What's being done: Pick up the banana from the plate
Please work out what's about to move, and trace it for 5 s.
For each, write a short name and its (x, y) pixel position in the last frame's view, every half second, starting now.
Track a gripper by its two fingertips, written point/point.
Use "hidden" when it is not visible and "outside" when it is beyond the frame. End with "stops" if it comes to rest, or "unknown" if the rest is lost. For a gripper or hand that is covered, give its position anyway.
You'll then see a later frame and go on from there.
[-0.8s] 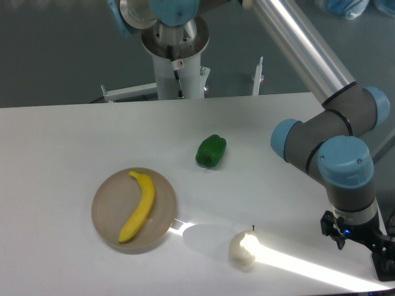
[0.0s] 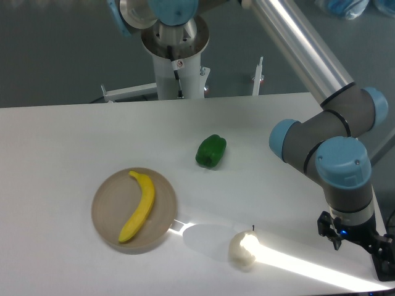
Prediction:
gripper: (387, 268)/(343, 249) (373, 259)/(330, 241) (337, 253)/(295, 238) (269, 220)/(229, 215) (198, 206)/(161, 203) (169, 197)/(135, 192) (161, 200)/(129, 195) (161, 205)/(130, 199) (154, 207)/(135, 203) (152, 206)/(137, 203) (151, 207)/(139, 204)

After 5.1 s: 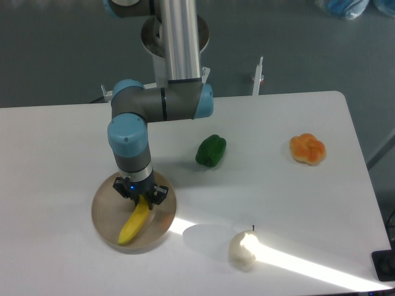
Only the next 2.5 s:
yellow banana: (139, 207) (147, 203) (202, 195) (244, 184) (269, 178) (272, 178)
gripper: (150, 207)/(139, 204) (160, 204)/(148, 201) (213, 196)/(200, 192) (273, 189)/(259, 183) (280, 186)/(267, 181) (284, 185)/(271, 179)

